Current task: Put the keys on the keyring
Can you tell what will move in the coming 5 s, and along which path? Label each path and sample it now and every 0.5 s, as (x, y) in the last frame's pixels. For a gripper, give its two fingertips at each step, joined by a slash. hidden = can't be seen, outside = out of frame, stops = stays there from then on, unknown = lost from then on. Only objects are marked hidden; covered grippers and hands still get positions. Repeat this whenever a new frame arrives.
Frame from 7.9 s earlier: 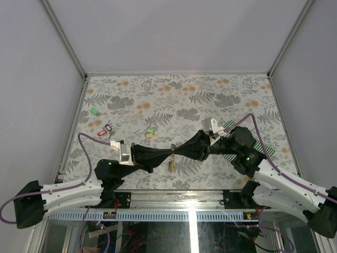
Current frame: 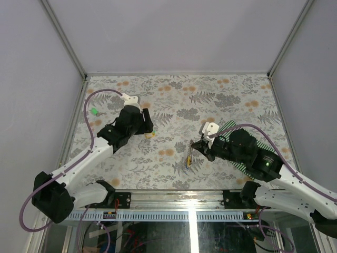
keyring with chain and yellow and blue tags: (190, 155) (188, 161) (187, 163) (185, 164) (184, 166) (185, 163) (185, 166) (185, 165) (185, 166) (185, 164) (185, 162)
robot's left gripper: (141, 125)/(152, 124) (121, 124)/(132, 120) (109, 131)/(117, 127) (108, 134)/(114, 130) (108, 132)/(112, 130) (108, 130)/(111, 129) (108, 127)/(112, 125) (108, 129)/(111, 127) (108, 129)/(110, 128) (109, 128)/(109, 128) (123, 116)/(123, 116)
robot's right gripper: (192, 145)/(192, 145) (192, 147)/(192, 147) (188, 151)/(188, 151) (188, 153)/(188, 153) (188, 153)/(188, 153) (188, 154)/(188, 154) (187, 154)/(187, 154) (187, 154)/(187, 154) (187, 155)/(187, 155) (187, 154)/(187, 154) (189, 149)/(189, 149)

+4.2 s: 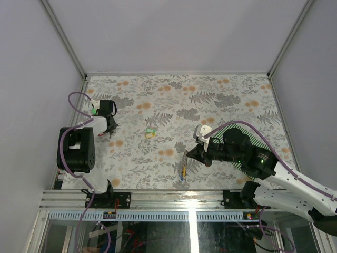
keyring with chain and yellow and blue tags: (184, 166) (185, 162) (185, 162) (183, 158) (180, 153) (180, 152) (186, 155) (184, 152) (176, 148) (173, 150) (175, 154)
key with black tag: (110, 131) hidden (142, 119) (150, 118) (160, 117) (166, 117) (167, 120) (167, 125) (167, 130) (167, 134) (168, 134)
robot's left gripper: (109, 128)/(109, 128) (110, 123)/(110, 123) (134, 114)/(134, 114) (157, 115)/(157, 115) (164, 114)/(164, 114) (166, 114)/(166, 114) (166, 117)/(166, 117) (168, 124)/(168, 124) (167, 130)/(167, 130) stops
robot's right gripper: (187, 155)/(187, 155) (188, 152)/(188, 152) (188, 150)/(188, 150) (184, 149)/(184, 149) (181, 142)/(181, 142) (180, 134)/(180, 134) (186, 139)/(186, 139) (182, 137)/(182, 137) (178, 138)/(178, 138) (173, 136)/(173, 136) (173, 135)/(173, 135)

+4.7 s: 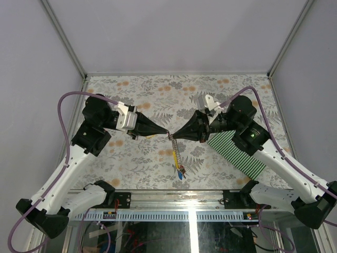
keyring with chain and yellow and blue tags: (177, 157) (173, 151) (169, 146) (171, 146) (175, 149) (177, 148) (174, 142) (170, 135) (175, 135) (178, 134) (173, 132)
key with black tag: (168, 134) (167, 134) (167, 134) (167, 135) (167, 135) (168, 133) (169, 129) (170, 124) (174, 122) (176, 121) (175, 120)
robot's left gripper: (167, 131)/(167, 131) (167, 133)/(167, 133) (167, 133)/(167, 133) (167, 133)/(167, 133) (167, 132)/(167, 132) (167, 133)/(167, 133) (167, 130)/(167, 130) (167, 128)/(167, 132) (167, 116)/(168, 124) (173, 115)/(174, 122) (175, 114)/(175, 120)
robot's right gripper: (173, 136)/(173, 136) (173, 135)/(173, 135) (171, 133)/(171, 133) (171, 131)/(171, 131) (172, 129)/(172, 129) (173, 127)/(173, 127) (174, 124)/(174, 124) (176, 120)/(176, 120) (179, 118)/(179, 118) stops

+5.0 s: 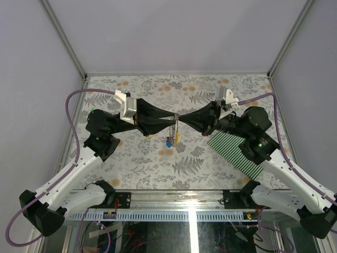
keyring with chain and yellow and blue tags: (173, 131) (175, 134) (177, 139) (174, 141) (170, 145) (169, 148) (170, 149) (171, 149) (172, 149) stops
key with black tag: (175, 120) (175, 121) (177, 125) (174, 130) (171, 133) (170, 134) (170, 134) (170, 134) (172, 135) stops
robot's left gripper: (175, 114)/(176, 120) (177, 118)/(177, 119) (177, 120)/(177, 120) (172, 129)/(171, 130) (169, 133)/(169, 133) (170, 133)/(170, 133) (170, 133)/(170, 133) (169, 132)/(169, 135) (170, 132)/(169, 137) (170, 129)/(170, 135) (171, 131)/(170, 135)
robot's right gripper: (180, 117)/(180, 117) (180, 117)/(180, 117) (183, 126)/(184, 121) (182, 136)/(183, 127) (174, 134)/(174, 125) (171, 133)/(171, 127) (170, 133)/(170, 129) (171, 132)/(171, 132) (173, 131)/(173, 131) stops

